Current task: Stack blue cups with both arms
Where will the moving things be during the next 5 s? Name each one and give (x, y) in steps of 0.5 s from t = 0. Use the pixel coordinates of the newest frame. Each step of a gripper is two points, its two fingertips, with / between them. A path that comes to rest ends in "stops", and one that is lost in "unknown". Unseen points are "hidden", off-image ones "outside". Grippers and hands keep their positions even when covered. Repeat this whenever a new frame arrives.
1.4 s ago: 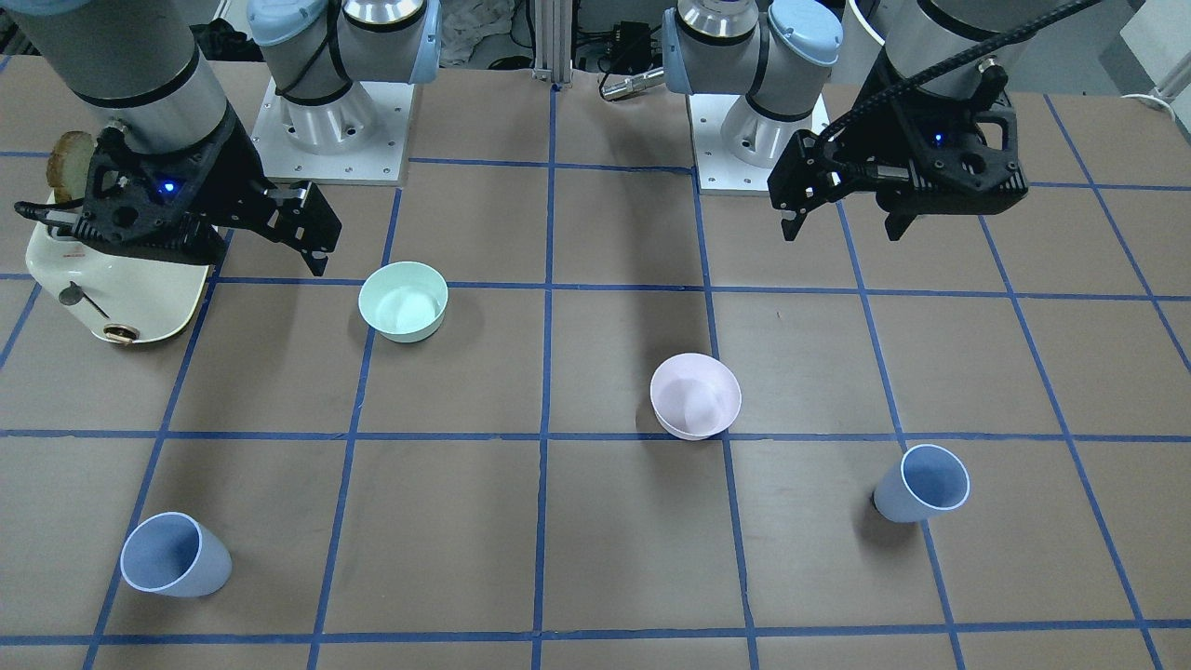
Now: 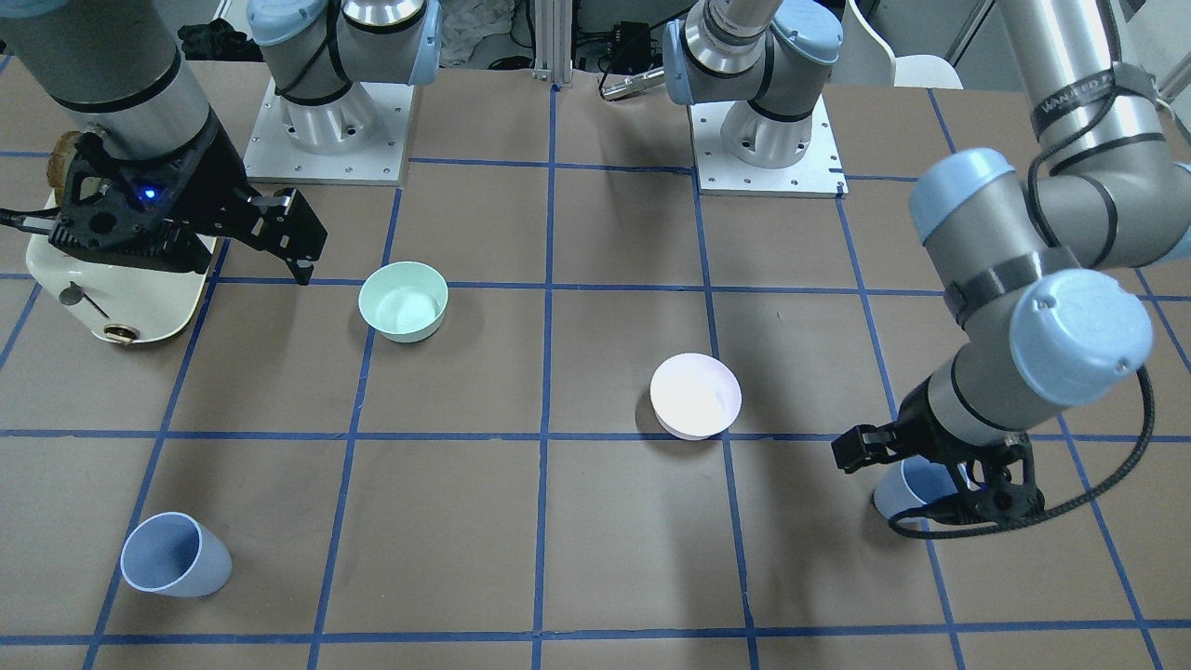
blue cup: (921, 484) (921, 484) (821, 492) (705, 501) (631, 453) (588, 364) (545, 275) (538, 276) (531, 277) stops
blue cup: (175, 557) (175, 557) (175, 557) (175, 557) (175, 557) (175, 557) (175, 557) (194, 525) (213, 493) (251, 449) (406, 339)
robot's left gripper: (923, 452)/(846, 462) (932, 466)/(868, 479) (878, 476)/(871, 477) (730, 497)/(726, 498) (539, 400)/(534, 400) (499, 293)/(495, 293) (516, 272)/(512, 273) (542, 286)/(487, 291) (628, 266)/(553, 270) (793, 225)/(708, 221) (874, 225)/(780, 221)
robot's right gripper: (304, 279)/(211, 269) (233, 373)/(137, 364) (160, 485)/(64, 475) (159, 542)/(72, 531) (177, 552)/(95, 541) (176, 563)/(98, 552) (179, 564)/(117, 555) (157, 552)/(153, 552) (148, 524)/(145, 524) (227, 444)/(223, 443) (378, 331)/(374, 329)

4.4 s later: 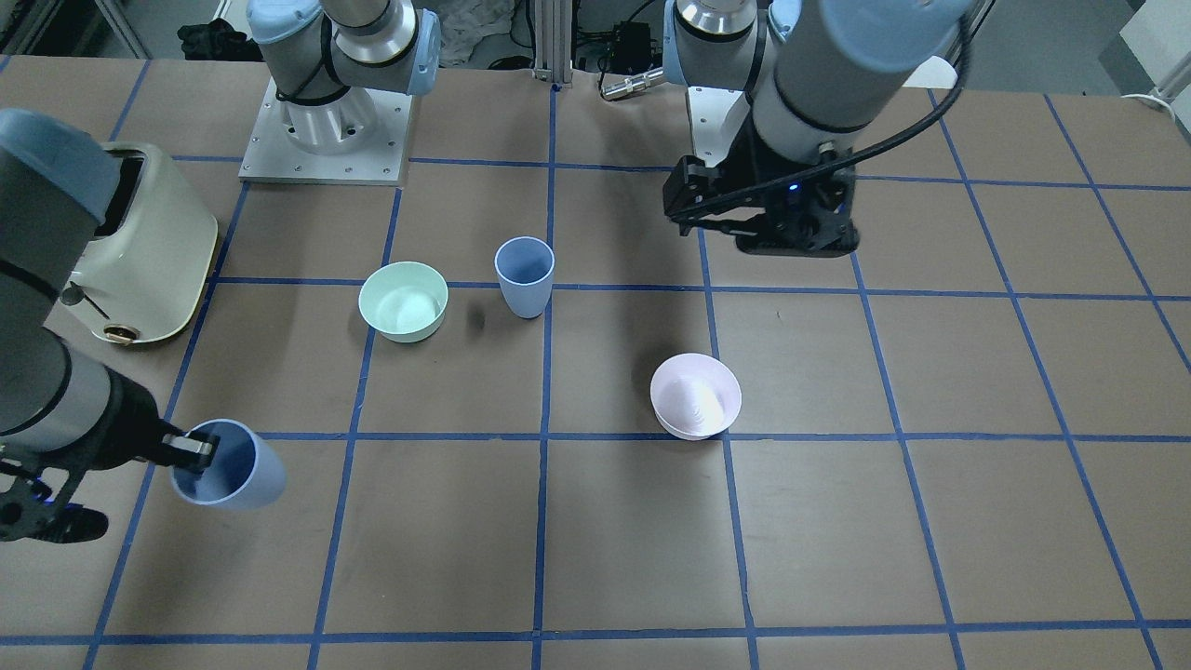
blue cup: (229, 465) (383, 355) (449, 276) (487, 235) (506, 236) (518, 233) (520, 238) (521, 245) stops
robot's left gripper: (770, 232)/(686, 229) (866, 218)/(773, 214) (889, 250)/(792, 250) (881, 248)/(786, 247) (878, 222)/(784, 222) (875, 175)/(782, 175) (875, 171)/(781, 169) (891, 185)/(796, 185) (898, 213)/(802, 214) (916, 159)/(817, 163) (908, 157)/(805, 156)
robot's right gripper: (206, 460)/(202, 460) (359, 342)/(356, 341) (449, 266)/(445, 265) (455, 225)/(452, 224) (478, 228)/(474, 227) (490, 225)/(487, 224) (491, 228)/(488, 227) (494, 237)/(489, 236) (503, 241)/(475, 233) (470, 277)/(397, 260) (329, 305)/(243, 289)

